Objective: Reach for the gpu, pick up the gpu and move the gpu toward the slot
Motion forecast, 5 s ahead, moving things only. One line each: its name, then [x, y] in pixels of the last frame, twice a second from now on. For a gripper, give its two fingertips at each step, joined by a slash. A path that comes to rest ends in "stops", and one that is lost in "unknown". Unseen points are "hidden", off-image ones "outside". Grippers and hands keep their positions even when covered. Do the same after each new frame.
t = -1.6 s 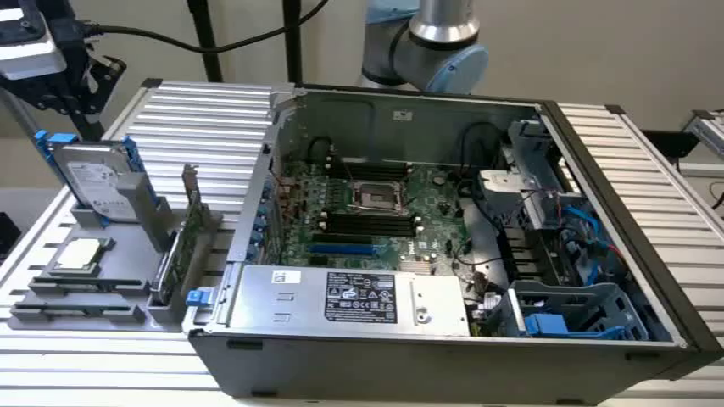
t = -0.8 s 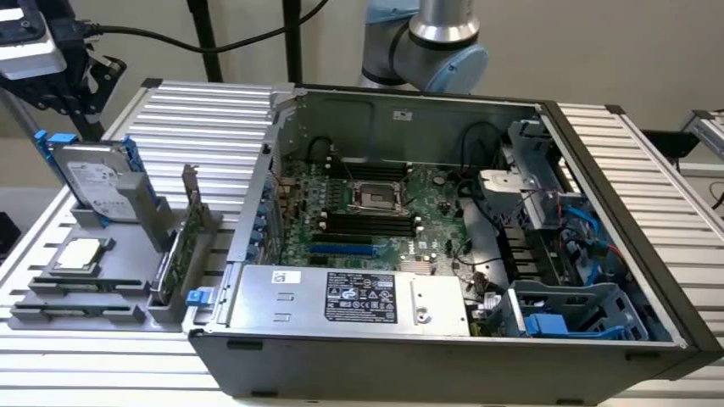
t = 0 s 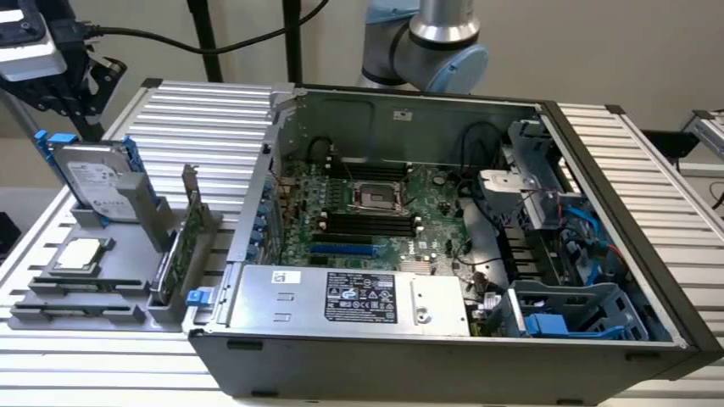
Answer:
black two-finger gripper: [90, 141]/[98, 140] [95, 153]/[103, 151] [100, 164]/[108, 163] [109, 176]/[116, 175] [126, 188]/[134, 187] [136, 195]/[144, 194] [141, 199]/[149, 198] [142, 199]/[150, 198] [142, 199]/[150, 198] [137, 199]/[154, 198] [129, 200]/[160, 200]

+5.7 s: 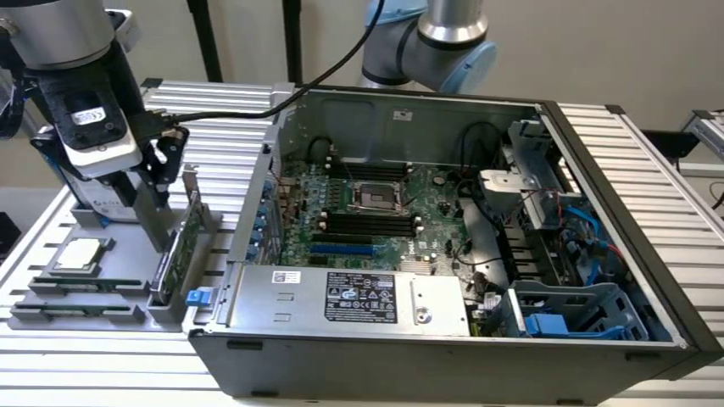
black two-finger gripper: [129, 205]/[162, 205] [133, 210]/[166, 210] [138, 217]/[170, 217] [145, 224]/[177, 224] [150, 229]/[182, 229] [154, 233]/[185, 233] [157, 237]/[188, 236] [159, 240]/[189, 238] [159, 242]/[190, 241] stops

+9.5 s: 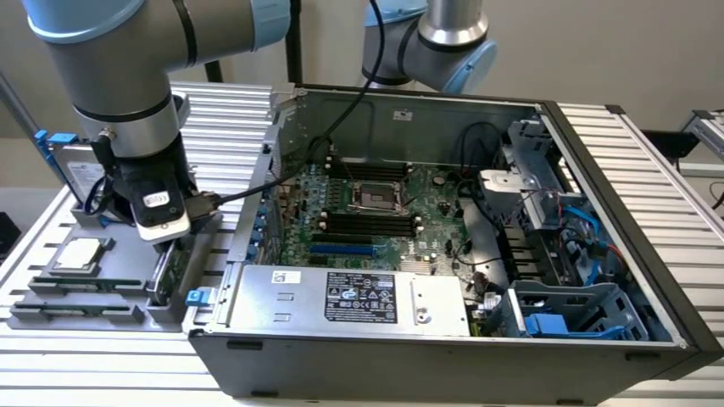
green graphics card: [176, 246] [176, 246] [175, 246] [175, 245] [175, 245] [174, 244] [174, 243] [169, 239] [165, 234] [160, 228] [156, 218]
black two-finger gripper: [172, 248]/[183, 248] [172, 247]/[183, 247] [172, 246]/[183, 246] [171, 245]/[183, 245] [171, 243]/[182, 243] [170, 242]/[182, 242] [170, 241]/[181, 241] [164, 232]/[176, 232] [158, 224]/[171, 224] [153, 214]/[165, 214] [149, 202]/[162, 202]

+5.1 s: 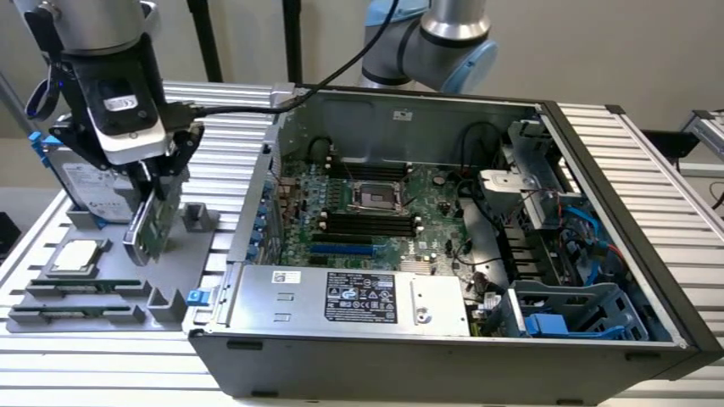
green graphics card: [155, 216] [164, 205] [175, 193] [189, 180] [207, 169] [226, 160] [249, 158] [272, 157] [295, 157] [320, 159] [345, 161]
black two-finger gripper: [148, 199]/[162, 199] [156, 184]/[171, 184] [166, 169]/[182, 169] [179, 152]/[197, 152] [197, 140]/[217, 141] [218, 131]/[238, 132] [242, 131]/[261, 133] [266, 131]/[285, 133] [290, 133]/[309, 135] [315, 135]/[333, 137] [339, 138]/[357, 139]

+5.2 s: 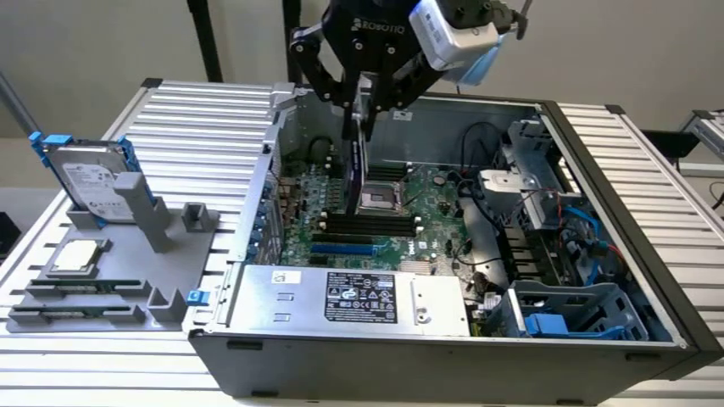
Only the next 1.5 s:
green graphics card: [355, 162] [373, 161] [383, 159] [393, 158]
black two-finger gripper: [348, 139]/[366, 140] [366, 138]/[384, 139] [377, 136]/[395, 138] [386, 135]/[404, 137]

